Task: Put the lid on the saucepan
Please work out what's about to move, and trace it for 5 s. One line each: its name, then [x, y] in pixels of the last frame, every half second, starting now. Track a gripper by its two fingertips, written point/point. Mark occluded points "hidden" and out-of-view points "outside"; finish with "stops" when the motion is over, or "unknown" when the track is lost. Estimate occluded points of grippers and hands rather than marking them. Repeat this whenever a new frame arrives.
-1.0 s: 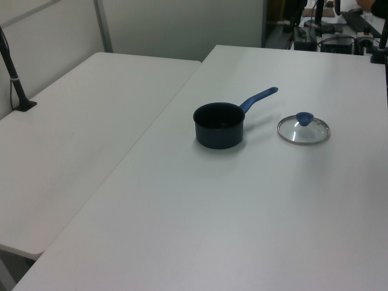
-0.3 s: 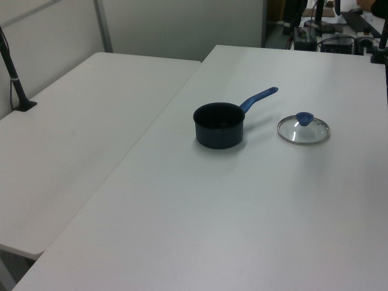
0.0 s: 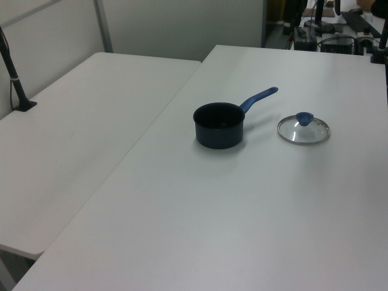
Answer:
glass lid with blue knob: [304, 129] [304, 129] [304, 129] [304, 129] [304, 129] [303, 127] [279, 78] [237, 87] [225, 100] [220, 110] [221, 114]
robot gripper: [295, 25]/[296, 13] [295, 28]/[297, 15] [303, 53]/[303, 37] [306, 99]/[305, 81] [303, 125]/[303, 108] [301, 124]/[302, 113] [277, 73]/[283, 65] [234, 79]/[246, 73] [222, 93]/[235, 87] [215, 103]/[230, 97] [215, 100]/[232, 93]

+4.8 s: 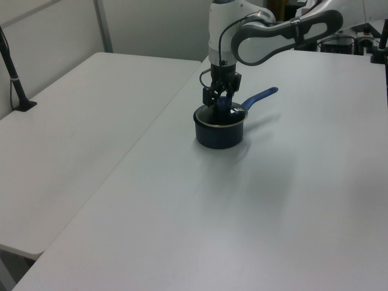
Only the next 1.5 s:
robot gripper: [214, 107]/[230, 100] [216, 92]/[235, 84] [220, 75]/[242, 66] [267, 29]/[290, 19]

